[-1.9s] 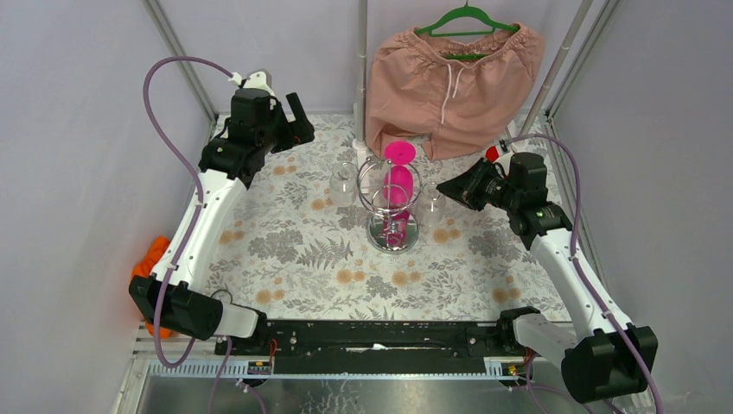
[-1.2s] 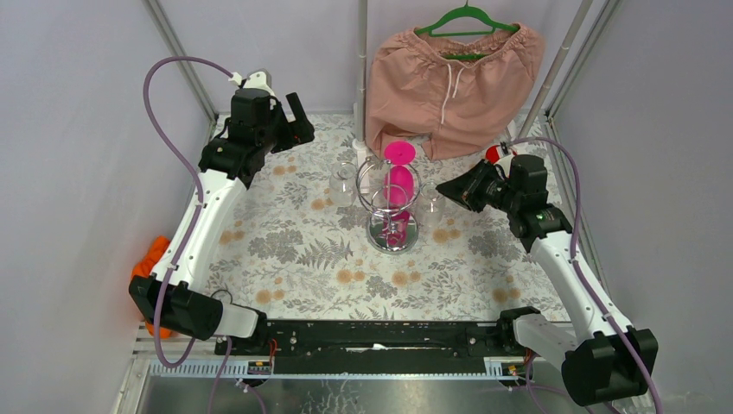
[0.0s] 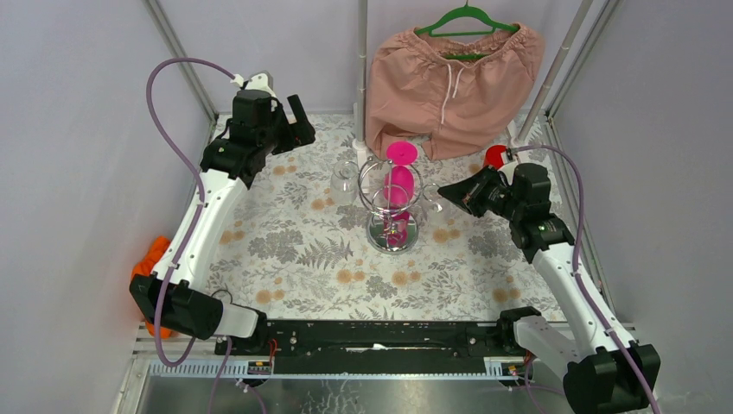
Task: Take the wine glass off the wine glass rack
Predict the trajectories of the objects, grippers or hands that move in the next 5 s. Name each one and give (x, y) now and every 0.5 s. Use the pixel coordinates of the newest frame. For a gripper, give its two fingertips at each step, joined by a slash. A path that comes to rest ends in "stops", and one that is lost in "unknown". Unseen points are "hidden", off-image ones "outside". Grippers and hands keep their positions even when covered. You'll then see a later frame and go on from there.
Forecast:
clear wine glass: (432, 206) (435, 208) (437, 208) (441, 208) (453, 200) (463, 171) (447, 130) (424, 101) (389, 86) (359, 85) (332, 93)
robot's left gripper: (284, 139)/(316, 129) (284, 140)/(316, 130) (284, 141)/(316, 131) (284, 141)/(316, 131) (284, 141)/(316, 131) (285, 139)/(317, 129) (295, 112)/(319, 99) (322, 100)/(322, 92) (327, 103)/(313, 98) stops
robot's right gripper: (441, 191)/(441, 191) (444, 195)/(445, 195) (448, 192)/(448, 193) (452, 192)/(452, 192) (460, 190)/(460, 191) (478, 159)/(478, 159) (458, 117)/(458, 117) (440, 90)/(440, 90) (421, 70)/(421, 70) (376, 72)/(376, 72) (353, 82)/(353, 82)

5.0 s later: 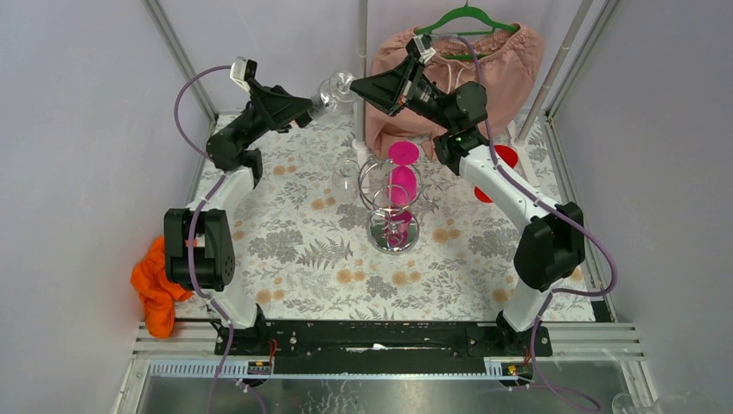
clear wine glass: (331, 94) (329, 95) (324, 99) (317, 105) (299, 95) (275, 74) (255, 94) (262, 130) (275, 160) (276, 171) (275, 175)
robot's left gripper: (326, 102)/(310, 99) (325, 106)/(311, 106) (320, 109)/(311, 110) (310, 113)/(307, 115) (309, 117)/(307, 118) (289, 65)/(291, 64) (266, 109)/(270, 107) (267, 138)/(271, 137) (280, 158)/(284, 157) (284, 169)/(288, 168) (285, 175)/(289, 173)
robot's right gripper: (352, 83)/(352, 83) (352, 82)/(352, 82) (352, 90)/(352, 90) (345, 95)/(345, 96) (346, 96)/(340, 101) (376, 96)/(368, 106) (412, 86)/(415, 92) (425, 110)/(444, 117) (421, 125)/(444, 132) (419, 130)/(443, 137) (418, 131)/(441, 138)

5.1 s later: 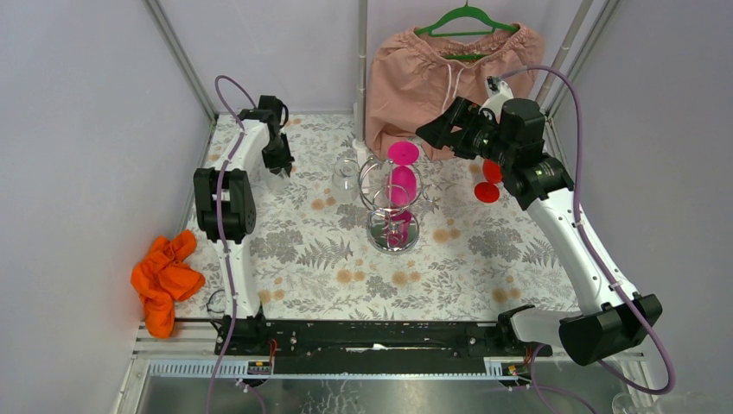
pink wine glass: (402, 176) (402, 176) (402, 176) (402, 176) (402, 176) (400, 176) (401, 174) (401, 173) (400, 172) (396, 171) (397, 161)
robot's left gripper: (285, 175)/(289, 173) (273, 174)/(290, 170) (266, 127)/(287, 121) (315, 131)/(327, 124) (325, 124)/(332, 120) stops
robot's right gripper: (418, 131)/(441, 138) (415, 137)/(437, 145) (409, 147)/(431, 157) (407, 147)/(423, 156) (407, 148)/(416, 153) (407, 153)/(413, 158) (410, 152)/(414, 155) (413, 151)/(413, 152) (411, 153)/(411, 153) (409, 150)/(409, 150) (412, 142)/(412, 142)

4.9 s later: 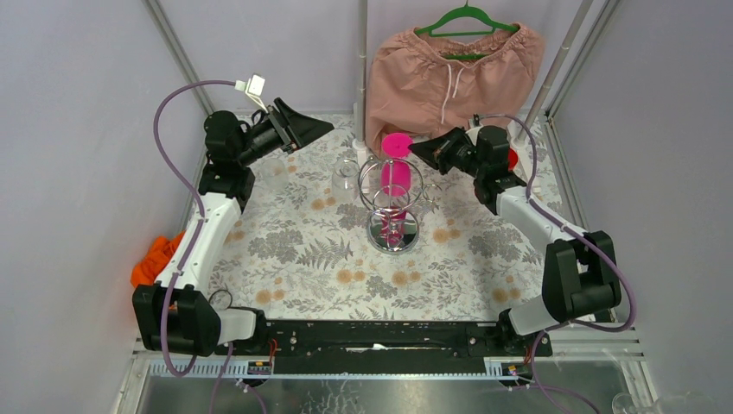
pink wine glass: (396, 166) (397, 151) (405, 139) (422, 119) (433, 95) (408, 84) (395, 82) (382, 90) (373, 95) (369, 95) (378, 67)
robot's left gripper: (327, 129)/(335, 124) (327, 129)/(335, 125) (327, 130)/(335, 126) (328, 131)/(336, 127) (332, 129)/(339, 122) (338, 101)/(334, 99) (343, 99)/(333, 98) (360, 95)/(347, 96) (359, 97)/(352, 97) (355, 97)/(354, 97) (366, 72)/(366, 72)
robot's right gripper: (411, 146)/(411, 146) (412, 131)/(412, 131) (420, 121)/(420, 121) (442, 103)/(442, 103) (454, 87)/(454, 87) (445, 73)/(445, 73) (446, 74)/(446, 74) (425, 81)/(425, 81) (422, 83)/(422, 83) (421, 84)/(421, 84) (435, 90)/(421, 99)

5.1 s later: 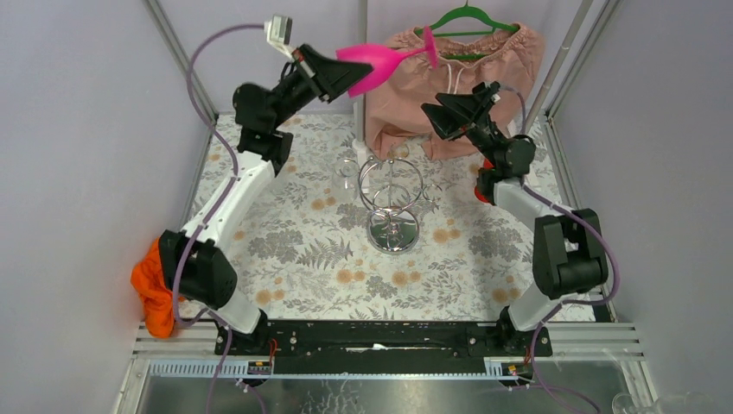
pink wine glass: (379, 64) (432, 73) (454, 120) (474, 164) (485, 204) (481, 238) (468, 239) (455, 240) (450, 240) stops
robot's left gripper: (371, 64)/(371, 64) (427, 71)/(428, 71) (461, 122)/(462, 122) (484, 170)/(485, 170) (491, 210)/(492, 211) (491, 250)/(491, 251) (476, 254)/(477, 254) (463, 256)/(463, 256) (456, 252)/(460, 256) (450, 244)/(464, 261) (454, 237)/(470, 254)
robot's right gripper: (438, 93)/(424, 102) (479, 92)/(482, 100) (553, 134)/(571, 147) (559, 149)/(579, 163) (567, 161)/(587, 176) (600, 179)/(620, 194) (586, 188)/(606, 203) (580, 189)/(600, 204) (574, 187)/(593, 201) (570, 186)/(590, 200) (567, 186)/(587, 200)

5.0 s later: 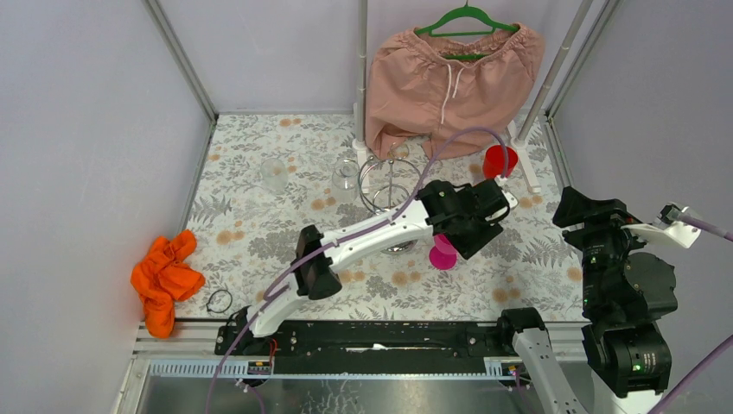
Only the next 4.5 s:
robot's left gripper: (454, 237)/(470, 255) (466, 212)/(484, 230) (406, 124)/(419, 121) (324, 106)/(332, 95) (330, 154)/(339, 143) (338, 167)/(347, 157) (348, 168)/(354, 162) (347, 168)/(352, 164) stops
robot's right gripper: (567, 186)/(587, 200) (561, 184)/(580, 197) (553, 182)/(573, 194) (532, 167)/(551, 178) (511, 156)/(529, 166) (506, 155)/(523, 165) (506, 155)/(523, 166) (506, 156)/(522, 166) (502, 156)/(518, 166) (497, 154)/(512, 164)

